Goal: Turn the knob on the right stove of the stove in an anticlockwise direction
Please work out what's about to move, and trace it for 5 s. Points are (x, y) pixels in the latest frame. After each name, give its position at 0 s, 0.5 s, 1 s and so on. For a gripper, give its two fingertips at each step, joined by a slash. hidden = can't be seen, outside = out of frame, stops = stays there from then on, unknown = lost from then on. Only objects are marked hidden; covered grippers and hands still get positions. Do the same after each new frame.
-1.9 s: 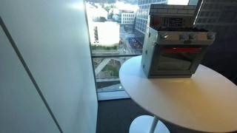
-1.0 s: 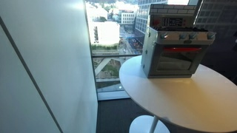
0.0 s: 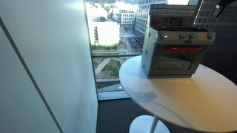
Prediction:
gripper: outside/(216, 18) outside/(219, 12) outside/(224, 11) outside/(225, 12) outside/(225, 13) outside/(225, 16) outside/(219, 22) (228, 32)/(212, 24) (223, 34)/(209, 26) (219, 34)/(205, 26) (216, 35)/(204, 27)

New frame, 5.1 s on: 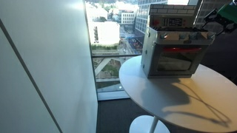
gripper: (216, 35)/(203, 27) (215, 35)/(203, 27) (215, 35)/(203, 27) (214, 36)/(202, 27) (212, 36)/(206, 31) (212, 35)/(208, 32) stops

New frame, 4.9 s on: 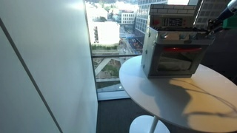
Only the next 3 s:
gripper: (213, 33)/(208, 33) (223, 31)/(211, 31) (234, 28)/(215, 28) outside/(218, 31) outside/(223, 33) outside/(233, 37) outside

